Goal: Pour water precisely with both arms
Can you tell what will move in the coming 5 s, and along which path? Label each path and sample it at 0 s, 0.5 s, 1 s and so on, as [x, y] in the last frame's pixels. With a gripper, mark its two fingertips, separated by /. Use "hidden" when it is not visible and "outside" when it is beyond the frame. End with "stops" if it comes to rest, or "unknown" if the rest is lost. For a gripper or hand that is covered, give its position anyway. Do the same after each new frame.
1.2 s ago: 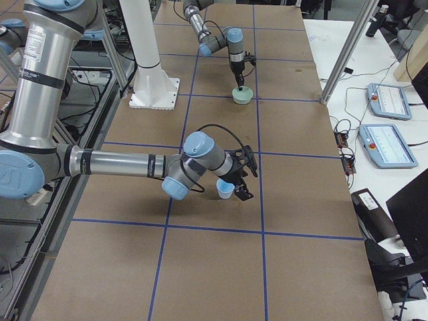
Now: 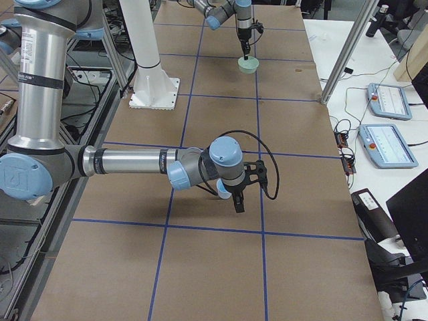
pale green bowl: [248, 65] [246, 56] [245, 46] [243, 43] [240, 45] stops
robot's left gripper: [247, 60]/[247, 60] [250, 42]/[250, 42] [246, 38]/[246, 38] [241, 39]/[241, 39] [240, 39]/[240, 40] [242, 33]/[242, 37] [247, 15]/[247, 21] outside/[247, 3] outside stops
robot's right gripper: [238, 186]/[241, 208] [228, 192]/[231, 214] [225, 199]/[229, 222] [227, 200]/[232, 224] [229, 199]/[234, 223] [229, 199]/[234, 223] [227, 202]/[232, 226] [227, 204]/[229, 228] [230, 202]/[232, 226] stops

